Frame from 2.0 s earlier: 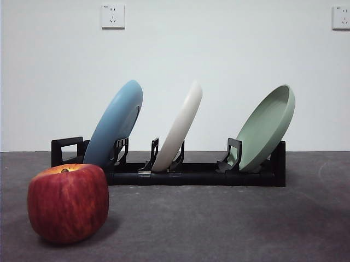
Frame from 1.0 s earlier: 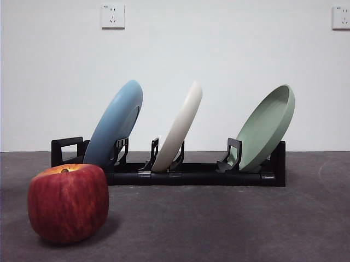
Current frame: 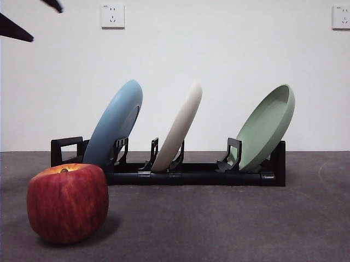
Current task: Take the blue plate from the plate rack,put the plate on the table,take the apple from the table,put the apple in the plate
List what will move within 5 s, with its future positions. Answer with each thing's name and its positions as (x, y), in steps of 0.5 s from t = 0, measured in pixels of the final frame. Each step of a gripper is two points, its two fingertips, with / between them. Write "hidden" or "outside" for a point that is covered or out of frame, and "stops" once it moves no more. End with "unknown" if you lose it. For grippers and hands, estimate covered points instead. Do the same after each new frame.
blue plate: (113, 124) (113, 124) (115, 120) (116, 100) (73, 1) (101, 7) (189, 94) (207, 196) (200, 208) stops
left gripper: (33, 39)/(61, 11) (95, 64)/(126, 40) (121, 91)/(148, 82) (136, 69)/(142, 71) outside outside outside outside outside outside outside
right gripper: outside outside outside outside outside outside (236, 60)/(229, 56) (262, 214)/(244, 196) (280, 164)/(264, 140) (263, 6)/(300, 28) (152, 30)/(204, 71)

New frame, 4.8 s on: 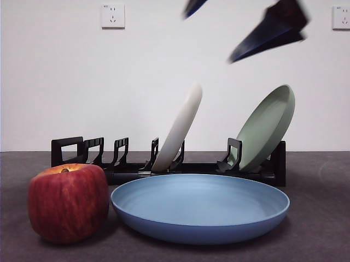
red apple: (68, 204) (68, 204) (68, 204) (67, 204) (65, 204) (139, 71) (186, 132) (190, 176) (189, 184) stops
right gripper: (184, 17)/(230, 61) (95, 52)/(159, 89) (33, 112)/(111, 130) (18, 186)/(101, 178) (28, 210)/(98, 192) (113, 68)/(162, 68) (161, 132)/(209, 125) (164, 179)/(212, 167) (160, 129)/(212, 130) outside (295, 1)/(345, 0)

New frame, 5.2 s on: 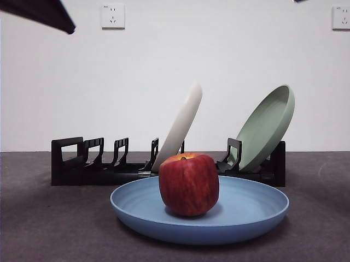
left gripper: (73, 31)/(104, 0) (65, 13)/(95, 0) outside outside outside outside outside outside outside outside outside
right gripper: (295, 1)/(345, 0) (301, 12)/(349, 0) (302, 14)/(349, 0) (302, 14)/(349, 0) (303, 14)/(349, 0) outside outside outside outside outside outside

